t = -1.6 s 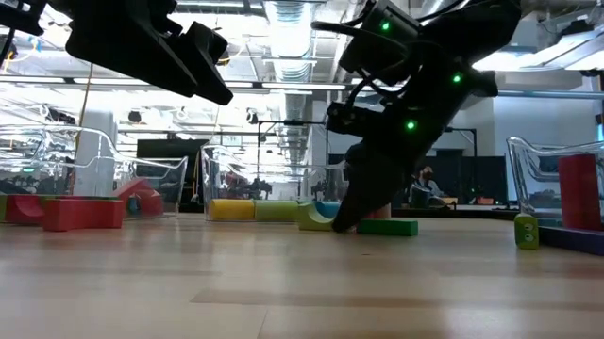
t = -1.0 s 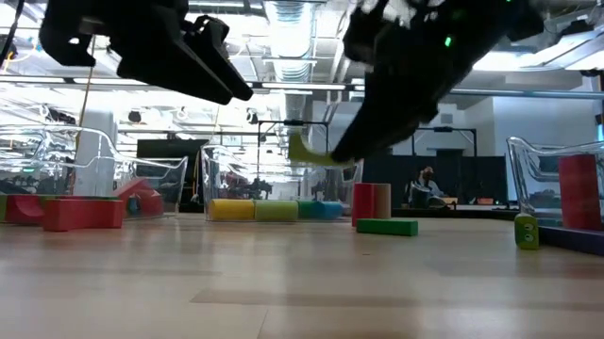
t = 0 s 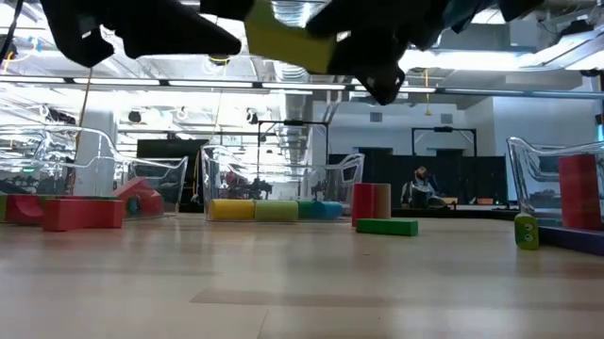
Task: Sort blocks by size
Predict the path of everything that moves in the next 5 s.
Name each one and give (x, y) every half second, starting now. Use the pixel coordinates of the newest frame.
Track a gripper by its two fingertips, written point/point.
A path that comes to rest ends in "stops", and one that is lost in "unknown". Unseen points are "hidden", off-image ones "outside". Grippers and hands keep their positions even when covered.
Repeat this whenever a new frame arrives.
yellow-green arch block: (289, 40) (282, 19) (277, 3) (271, 9) (250, 46) (208, 79) (152, 110) (110, 141) (79, 171) (54, 195) (54, 195)
robot's left gripper: (271, 20)/(243, 48) outside/(251, 0) outside outside (254, 15)/(244, 34) (207, 73)/(204, 84) (148, 102)/(148, 106) (110, 123)/(110, 126) (109, 123)/(109, 127) (140, 114)/(139, 116) (160, 119)/(142, 120)
robot's right gripper: (313, 30)/(310, 67) outside/(284, 15) outside/(283, 17) outside/(284, 20) outside/(299, 55) (327, 8)/(316, 70) (334, 14)/(322, 73) (341, 17)/(328, 74) (351, 14)/(335, 71) (351, 20)/(336, 74) (350, 21)/(335, 75)

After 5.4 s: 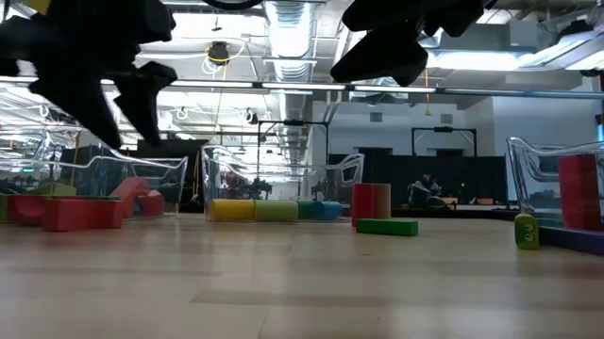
red arch block: (83, 215) (83, 215) (83, 215) (111, 216) (142, 216) (142, 216) (142, 216) (147, 217) (147, 217) (159, 218) (134, 219)
robot's left gripper: (156, 144)/(121, 148) (67, 161)/outside (11, 212)/outside (74, 215)/(7, 226) (103, 202)/(47, 218) (148, 195)/(109, 212) (155, 196)/(124, 212) (158, 202)/(132, 213) (156, 207)/(132, 215) (163, 206)/(141, 210) (142, 204)/(107, 200)
robot's right gripper: (350, 21)/(335, 75) (338, 36)/(328, 82) (337, 36)/(327, 82) (339, 34)/(328, 81) (358, 26)/(339, 78) (358, 32)/(340, 81) (358, 33)/(340, 82) (361, 30)/(342, 80) (372, 20)/(348, 76) (382, 40)/(358, 89) (414, 85)/(384, 120)

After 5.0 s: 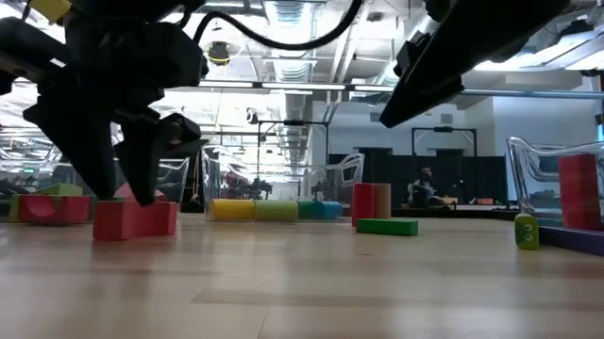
green rectangular block: (387, 227) (387, 227) (387, 227) (387, 227) (387, 227) (387, 227) (387, 227) (387, 227) (375, 226) (361, 226) (348, 225)
robot's left gripper: (142, 204)/(107, 200) (233, 139)/(201, 137) (261, 122)/(237, 123) (253, 145)/(227, 151) (269, 149)/(248, 159) (305, 163)/(291, 171) (332, 168)/(321, 178) (339, 167)/(330, 174) (342, 199)/(334, 210) (329, 210)/(323, 219) (329, 212)/(322, 221)
robot's right gripper: (414, 85)/(384, 120) (426, 98)/(411, 118) (444, 151)/(443, 145) (423, 162)/(423, 152) (406, 184)/(408, 184) (423, 182)/(422, 185) (421, 191)/(424, 191) (425, 234)/(430, 224) (387, 220)/(398, 214) (379, 216)/(391, 211) (372, 215)/(386, 211)

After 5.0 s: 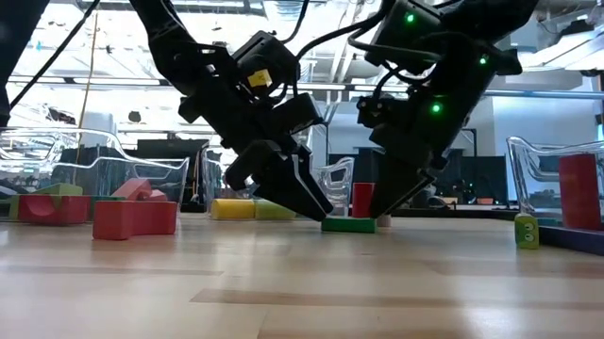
green rectangular block: (348, 225) (343, 225) (321, 224) (319, 224) (318, 225) (330, 207) (347, 139) (338, 11) hidden hidden hidden
robot's left gripper: (329, 212)/(322, 221) (327, 214)/(320, 222) (323, 217)/(316, 225) (310, 228)/(302, 236) (300, 236)/(293, 241) (316, 213)/(307, 217) (337, 150)/(328, 151) (328, 15)/(313, 0) outside outside outside
robot's right gripper: (372, 215)/(386, 211) (387, 216)/(399, 209) (362, 239)/(375, 230) (362, 229)/(375, 221) (366, 231)/(377, 222) (375, 154)/(381, 157) (423, 81)/(414, 93) (415, 6)/(402, 13) outside outside outside

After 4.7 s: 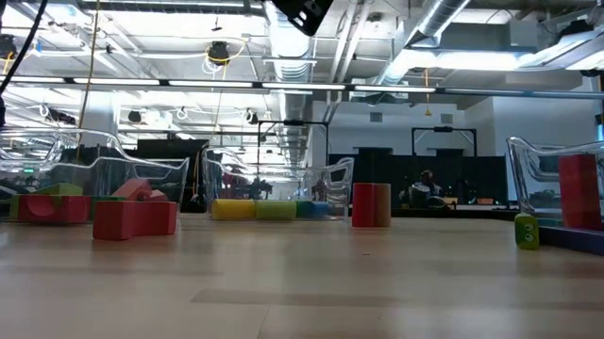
green rectangular block: hidden hidden hidden hidden (459, 39) (569, 100) (602, 104) hidden hidden hidden hidden
robot's left gripper: outside outside outside (324, 14)/outside (291, 61)/(269, 40) (242, 115)/(210, 96) (281, 111)/(251, 92) (323, 91)/(307, 76) (326, 126)/(313, 113) (325, 135)/(309, 126) (319, 141)/(301, 136)
robot's right gripper: outside outside outside outside (456, 30)/(451, 28) (566, 76)/(553, 78) outside/(602, 74) outside outside outside (575, 77)/(554, 86)

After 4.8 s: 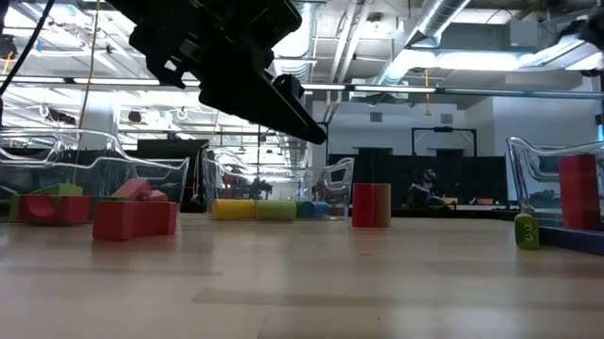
lime block with number 3: (527, 232) (527, 232) (527, 232) (526, 232) (524, 233) (521, 234) (521, 234) (461, 232) (443, 234) stops
robot's left gripper: (321, 140)/(303, 133) (315, 146)/(296, 141) (307, 154)/(287, 149) (304, 157)/(283, 153) (303, 158)/(282, 153) (301, 160)/(280, 155) (298, 163)/(276, 158) (293, 168)/(271, 164) (311, 154)/(295, 152) (326, 149)/(323, 151) (339, 134)/(338, 137)
robot's right gripper: outside (513, 89)/(488, 104) (539, 190)/(502, 191) (540, 228)/(503, 219) (505, 227)/(485, 222) (514, 202)/(489, 196) (548, 228)/(520, 221) (469, 228)/(455, 225) (448, 175)/(434, 175) (487, 131)/(470, 132) (507, 128)/(489, 129)

